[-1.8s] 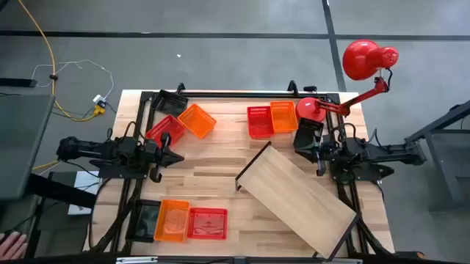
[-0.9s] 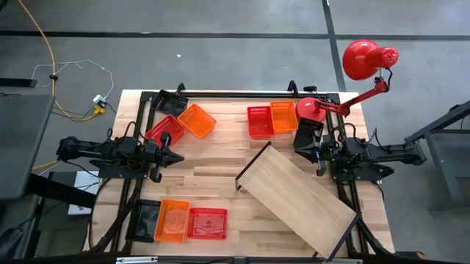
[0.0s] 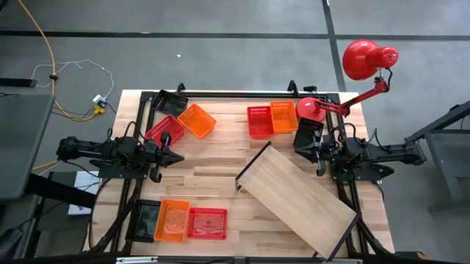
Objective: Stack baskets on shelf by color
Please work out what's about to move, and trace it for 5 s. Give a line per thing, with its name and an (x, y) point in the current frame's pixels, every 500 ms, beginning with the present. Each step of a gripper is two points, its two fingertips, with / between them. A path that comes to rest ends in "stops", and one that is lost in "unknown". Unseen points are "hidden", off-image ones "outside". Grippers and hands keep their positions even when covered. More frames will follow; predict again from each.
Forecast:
robot's right gripper: (295, 151)/(295, 151) (295, 151)/(295, 151) (295, 151)/(295, 151) (299, 142)/(299, 142) (306, 139)/(306, 139) (300, 143)/(306, 137) (302, 157)/(310, 153) (303, 154)/(310, 150) (306, 151)/(313, 147) (308, 152)/(308, 151) (304, 148)/(304, 148)

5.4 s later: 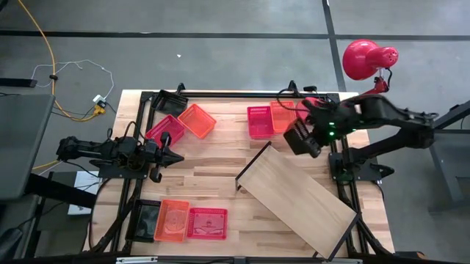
black plastic basket: (300, 137) (296, 160) (309, 210) (322, 224) (321, 221) (328, 219) (330, 221) stops
robot's right gripper: (301, 146)/(301, 146) (301, 175)/(301, 175) (318, 236)/(318, 236) (325, 252)/(325, 252) (323, 246)/(323, 246) (319, 239)/(319, 239) (322, 243)/(323, 241) (313, 246)/(319, 237) (283, 179)/(289, 171) (272, 151)/(275, 147) (267, 146)/(269, 142)

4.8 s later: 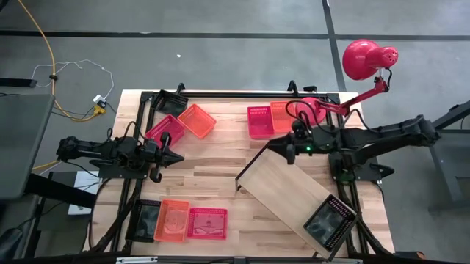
black plastic basket: (170, 103) (170, 103) (170, 103) (170, 103) (170, 103) (170, 103) (170, 103) (172, 104) (178, 100) (201, 117) (229, 154)
robot's left gripper: (184, 160)/(184, 160) (171, 140)/(171, 140) (175, 118)/(175, 119) (182, 102)/(188, 104) (180, 99)/(188, 98) (180, 104)/(187, 104) (182, 104)/(189, 104) (184, 107)/(185, 107) (190, 90)/(190, 90) (205, 123)/(205, 123) (228, 174)/(228, 174)
robot's right gripper: (267, 146)/(269, 142) (266, 144)/(268, 141) (266, 138)/(268, 135) (266, 144)/(268, 140) (267, 143)/(270, 139) (269, 133)/(273, 131) (270, 131)/(274, 130) (269, 133)/(273, 131) (270, 132)/(273, 131) (268, 132)/(270, 130) (272, 141)/(270, 137)

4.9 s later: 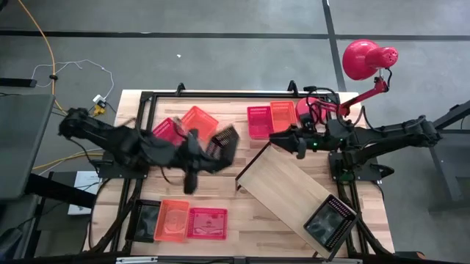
black plastic basket: (222, 147) (253, 177) (266, 182) (264, 180) (264, 179) (265, 179) (266, 179) (267, 179) (276, 181) (315, 214) (333, 220)
robot's left gripper: (221, 164)/(221, 164) (248, 203)/(248, 203) (260, 202)/(260, 202) (259, 199)/(258, 200) (263, 189)/(259, 199) (236, 176)/(235, 191) (214, 163)/(212, 180) (207, 157)/(204, 170) stops
robot's right gripper: (270, 140)/(269, 136) (278, 138)/(276, 134) (283, 145)/(282, 141) (283, 147)/(283, 142) (283, 147)/(283, 142) (278, 154)/(279, 148) (276, 168)/(279, 158) (271, 168)/(275, 158) (287, 165)/(288, 165) (327, 197)/(327, 197) (353, 203)/(353, 203)

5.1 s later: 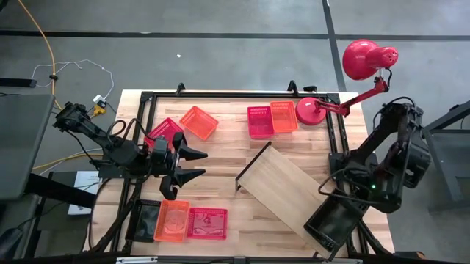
black plastic basket: (335, 219) (328, 221) (322, 221) stops
black plastic basket: (144, 221) (144, 221) (144, 221) (144, 221) (144, 221) (144, 221) (144, 221) (144, 221) (144, 221) (146, 222) (154, 215)
robot's left gripper: (208, 156)/(206, 171) (208, 157)/(206, 171) (208, 157)/(206, 171) (208, 157)/(206, 171) (208, 157)/(206, 171) (208, 164)/(203, 178) (195, 188)/(193, 199) (151, 197)/(149, 209) (150, 194)/(149, 205) (148, 200)/(148, 201) (142, 204)/(142, 204)
robot's right gripper: (355, 204)/(355, 204) (346, 208)/(346, 208) (339, 207)/(339, 207) (337, 210)/(342, 205) (328, 212)/(334, 203) (294, 196)/(297, 188) (266, 187)/(267, 180) (268, 183)/(268, 175) stops

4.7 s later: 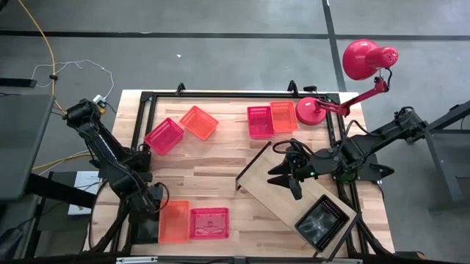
black plastic basket: (146, 223) (160, 209) (173, 195) (216, 153) (238, 123) (240, 121) (245, 121) (250, 121) (270, 134) (304, 182) (322, 214)
robot's left gripper: (146, 204)/(146, 204) (139, 195)/(139, 195) (164, 180)/(164, 180) (202, 136)/(202, 136) (218, 121)/(218, 121) (219, 119)/(219, 119) (225, 120)/(225, 120) (233, 123)/(237, 125) (226, 121)/(231, 128) (210, 146)/(210, 156) (207, 146)/(208, 154)
robot's right gripper: (268, 181)/(268, 174) (268, 181)/(268, 174) (268, 184)/(268, 178) (267, 172)/(268, 166) (268, 127)/(274, 124) (257, 124)/(263, 121) (259, 120)/(263, 118) (267, 117)/(267, 117) (287, 110)/(287, 110) (305, 171)/(305, 171) (336, 201)/(336, 201)

